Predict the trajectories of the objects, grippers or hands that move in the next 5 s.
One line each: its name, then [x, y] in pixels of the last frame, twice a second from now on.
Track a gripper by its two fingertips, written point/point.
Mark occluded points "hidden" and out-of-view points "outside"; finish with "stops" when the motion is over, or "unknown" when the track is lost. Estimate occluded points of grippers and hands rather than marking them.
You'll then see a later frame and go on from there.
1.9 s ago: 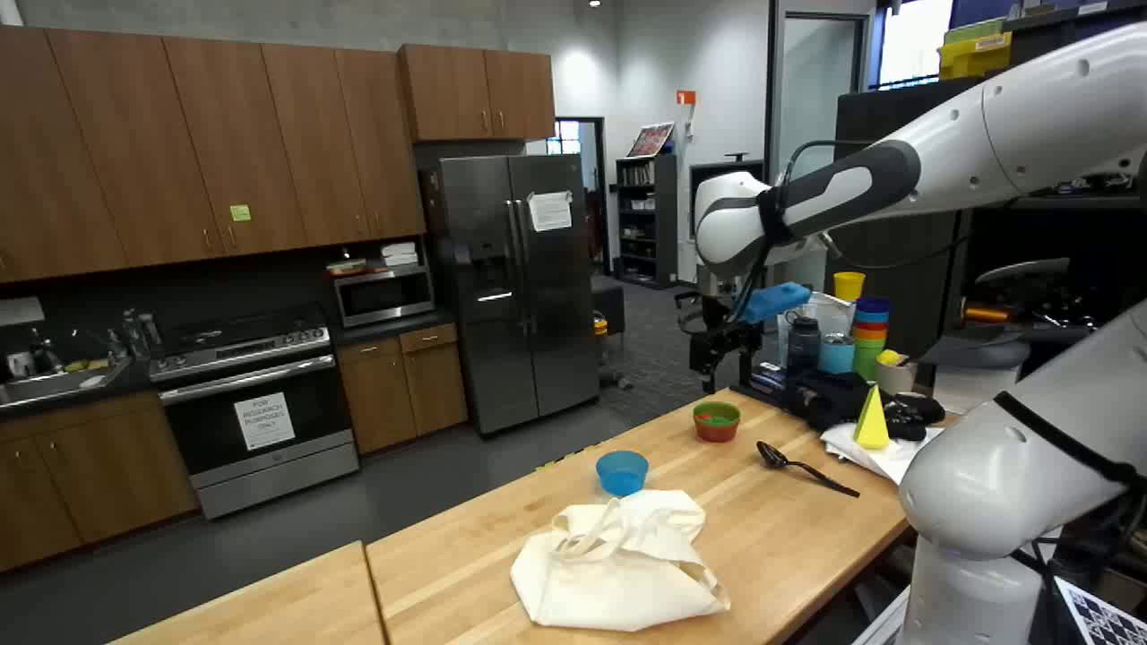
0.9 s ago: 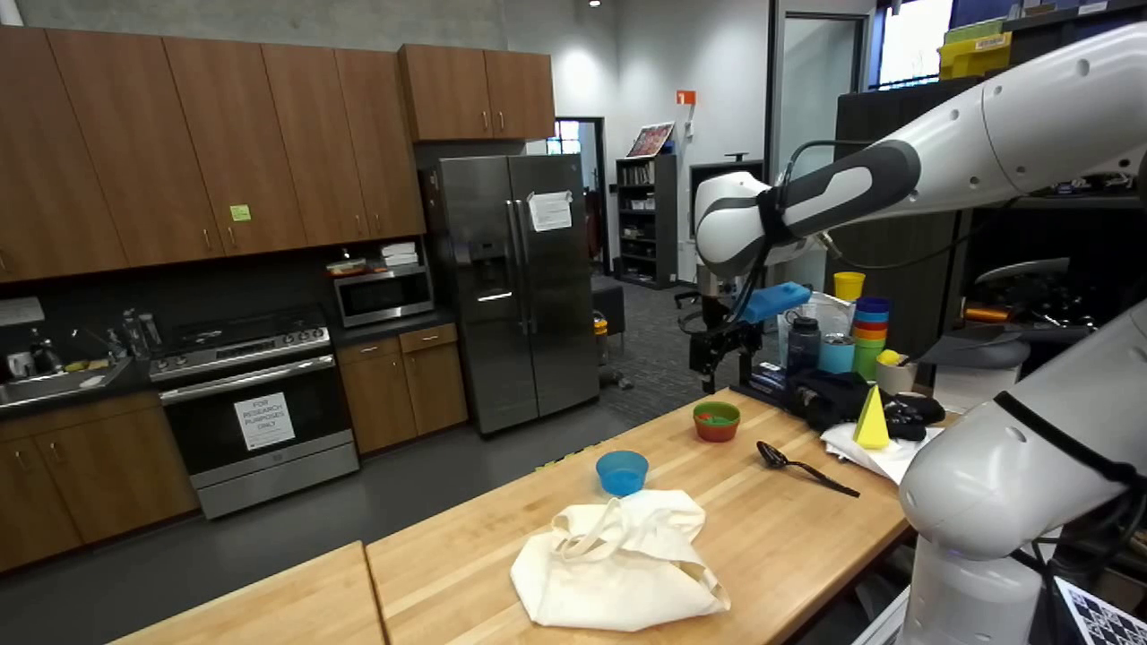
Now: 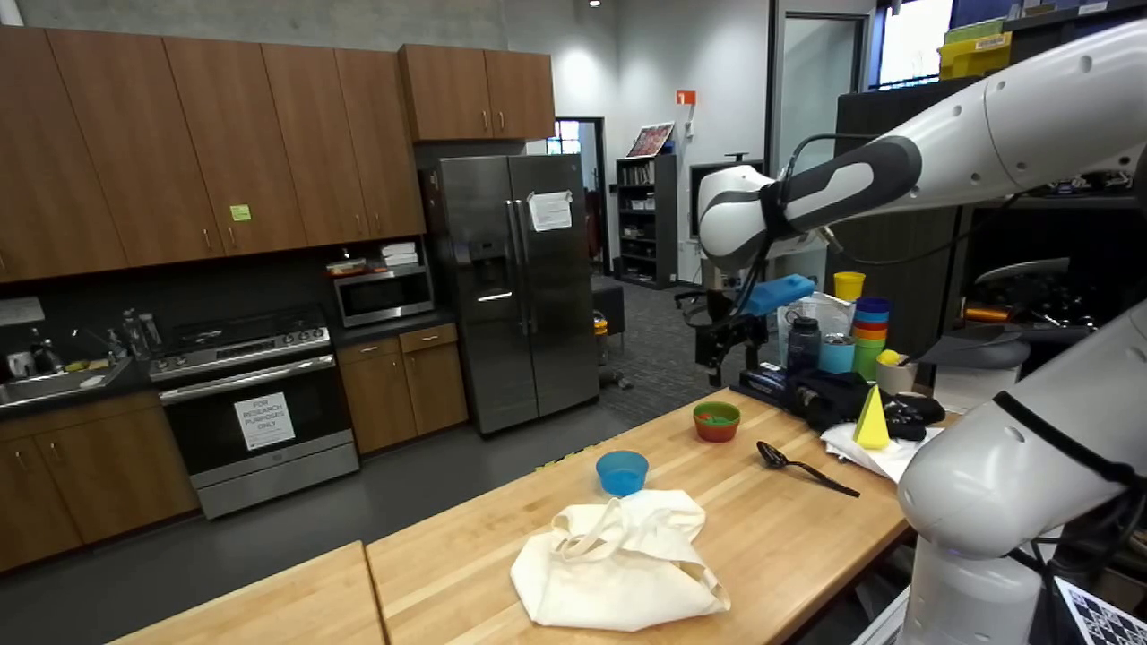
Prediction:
gripper: [751, 371]/[717, 387] [774, 354]/[744, 370] [773, 352]/[748, 368] [781, 373]/[755, 388] [795, 401]/[767, 415] [811, 429]/[783, 443] [820, 436]/[794, 449] [822, 438]/[797, 452] [839, 466]/[813, 481] [851, 452]/[824, 467] [853, 464]/[828, 479]

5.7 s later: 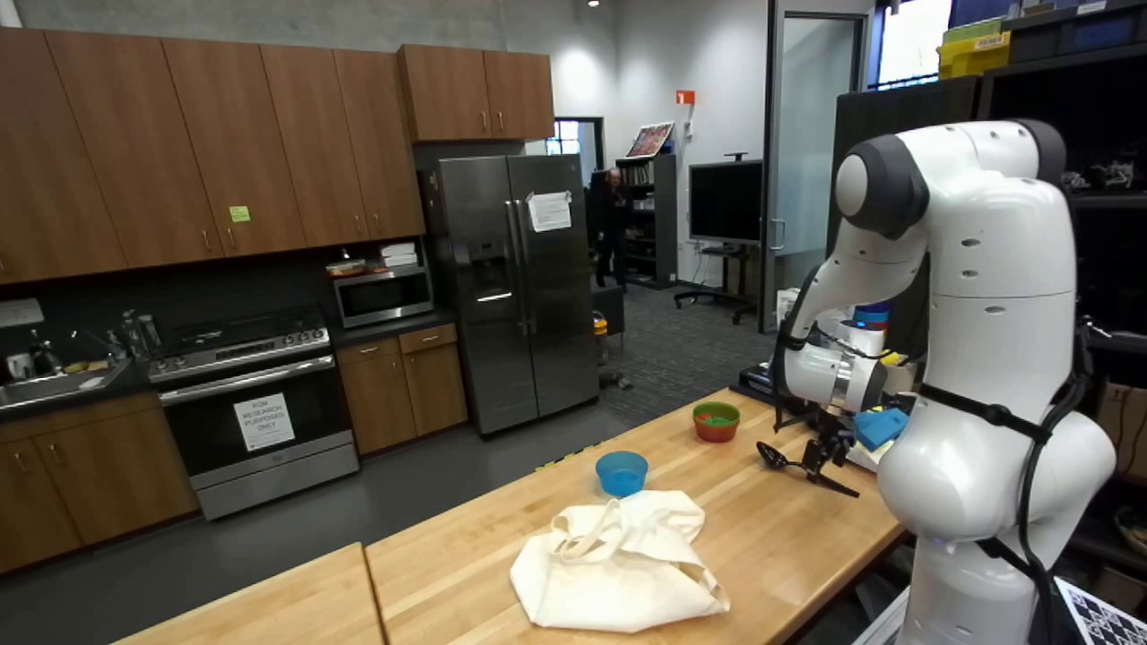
black slotted spoon: [799, 466] [799, 466] [799, 468] [806, 473] [813, 479] [821, 477] [832, 444] [844, 411] [841, 397] stops
gripper: [836, 466]/[812, 481] [841, 481]/[818, 496] [839, 482]/[827, 490] [834, 483]/[828, 487] [840, 494]/[834, 499] [862, 498]/[856, 502] [890, 465]/[885, 470] [902, 428]/[897, 435] [888, 398]/[882, 404] stops

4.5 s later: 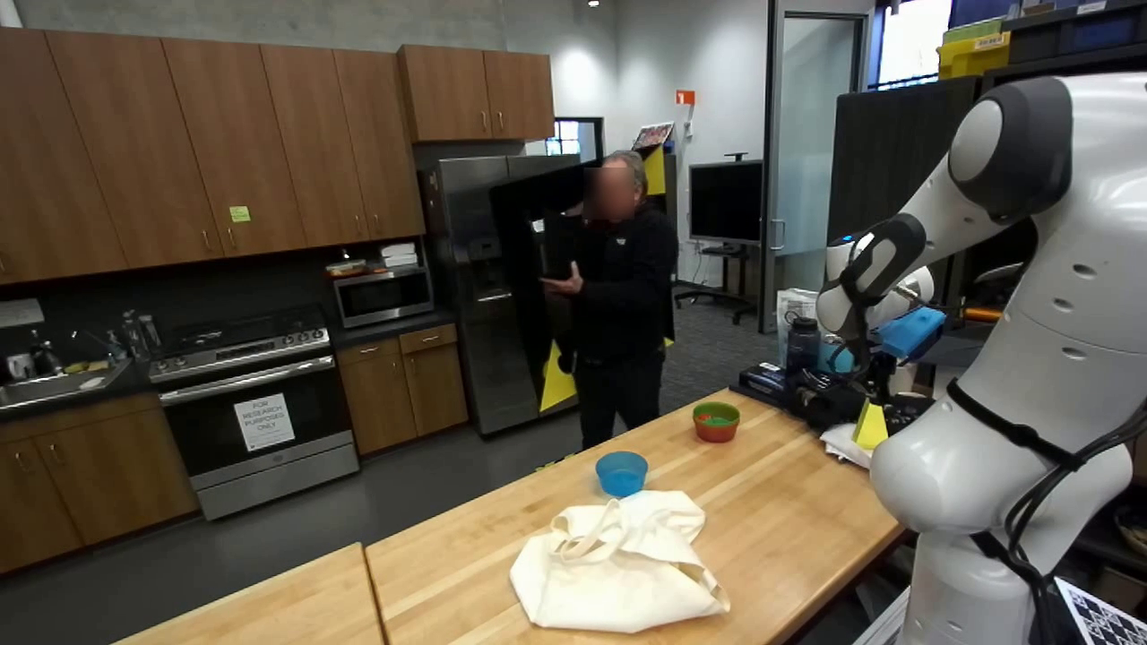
black slotted spoon: [839, 396] [839, 396] [839, 396] [839, 396] [839, 396] [839, 396] [839, 396] [837, 392] [825, 375] [799, 364] [782, 376]
gripper: [884, 398]/[877, 404] [884, 398]/[878, 404] [884, 398]/[878, 404] [884, 397]/[878, 404] [884, 397]/[878, 403] [884, 397]/[878, 403] [884, 398]/[878, 404] [887, 390]/[881, 397] [864, 360]/[859, 367] [834, 350]/[831, 358] [813, 359]/[812, 367]

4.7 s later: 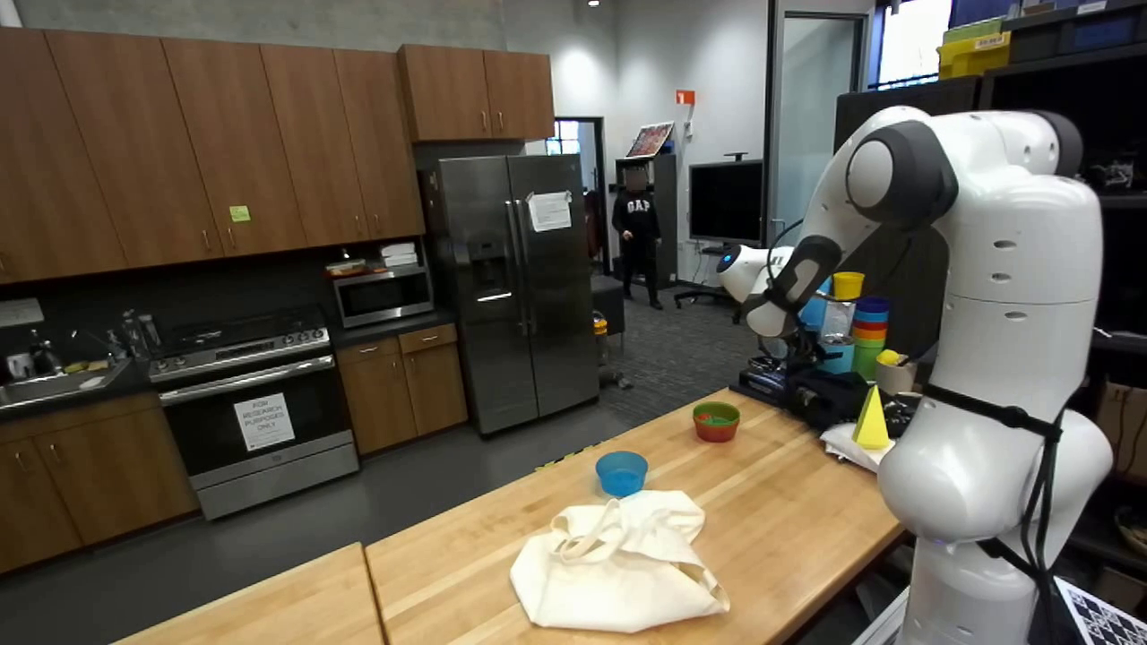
black slotted spoon: [789, 371] [777, 381] [754, 391] [754, 392] [750, 393] [744, 394] [744, 400] [740, 405] [732, 406] [723, 407] [714, 410]
red bowl with green interior: [717, 421] [717, 421] [717, 421] [717, 421] [717, 421] [717, 421] [717, 421] [717, 421] [708, 422] [700, 422] [691, 424]
red toy strawberry: [715, 423] [715, 423] [715, 423] [715, 423] [715, 423] [715, 423] [715, 423] [715, 423] [707, 422] [698, 422] [689, 421]
gripper: [823, 354]/[822, 362] [803, 363]/[803, 371] [781, 374]/[781, 382] [783, 373]/[784, 381] [774, 376]/[776, 384] [768, 373]/[771, 380] [764, 375]/[766, 382] [755, 380]/[758, 388] [747, 384]/[750, 391] [741, 392]/[743, 399] [738, 404]/[738, 411]

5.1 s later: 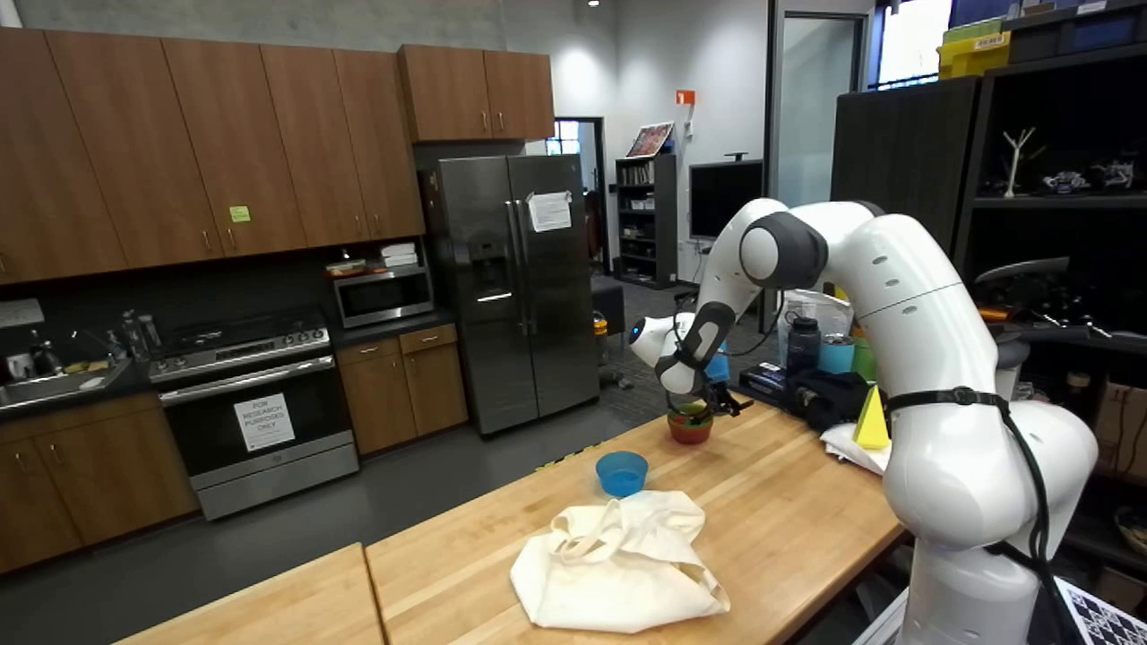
black slotted spoon: [713, 412] [711, 417] [710, 416] [703, 415] [695, 414] [690, 406] [685, 399] [677, 405] [665, 416] [656, 423] [653, 429]
red toy strawberry: [688, 421] [685, 423] [685, 423] [680, 419] [676, 416] [672, 407] [669, 399] [660, 408] [648, 420] [640, 429] [631, 438]
gripper: [737, 405]/[738, 413] [734, 413]/[734, 420] [735, 410]/[734, 417] [727, 411]/[727, 416] [726, 408]/[725, 413] [727, 393]/[725, 399] [723, 392]/[722, 399] [711, 396]/[712, 403] [699, 403]/[700, 411] [690, 406]/[693, 413] [685, 407]/[689, 415]

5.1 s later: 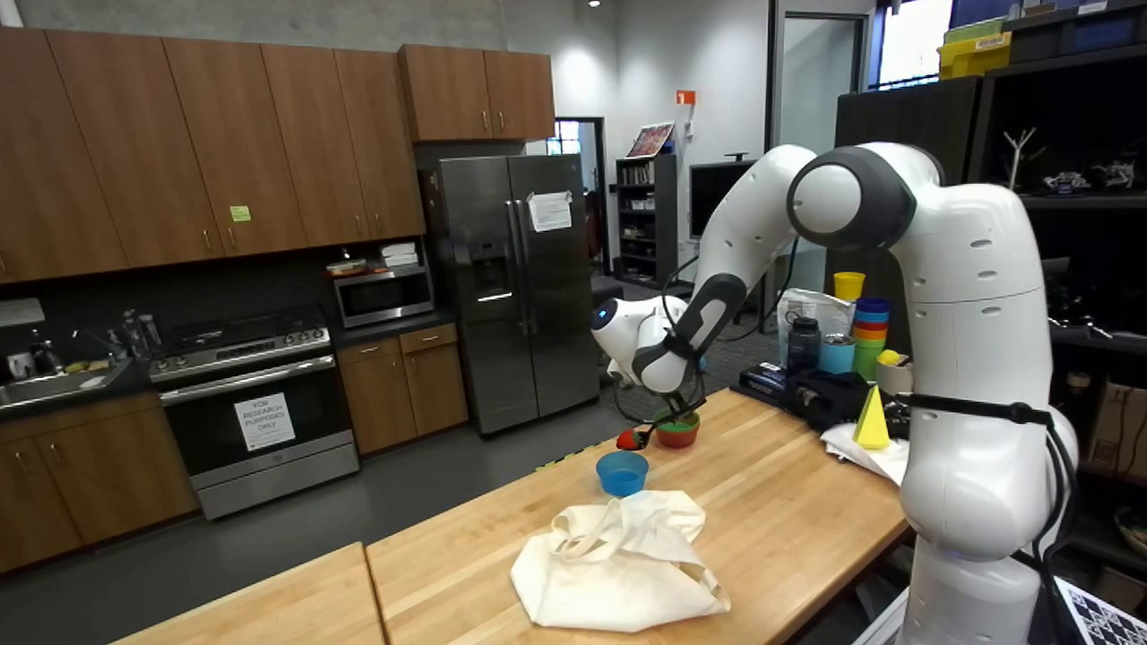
black slotted spoon: [652, 430] [657, 432] [674, 434] [672, 431] [671, 428] [666, 427] [654, 431] [649, 435] [650, 429] [654, 413] [658, 394]
red toy strawberry: [629, 439] [636, 445] [654, 450] [651, 447] [648, 445] [641, 446] [629, 451] [629, 458] [632, 471] stops
gripper: [685, 408]/[689, 415] [688, 407]/[692, 414] [701, 409]/[706, 415] [695, 409]/[700, 416] [694, 403]/[699, 409] [690, 398]/[695, 405] [676, 403]/[680, 410] [673, 405]/[678, 411] [668, 397]/[673, 403] [663, 376]/[669, 382] [672, 369]/[677, 376]

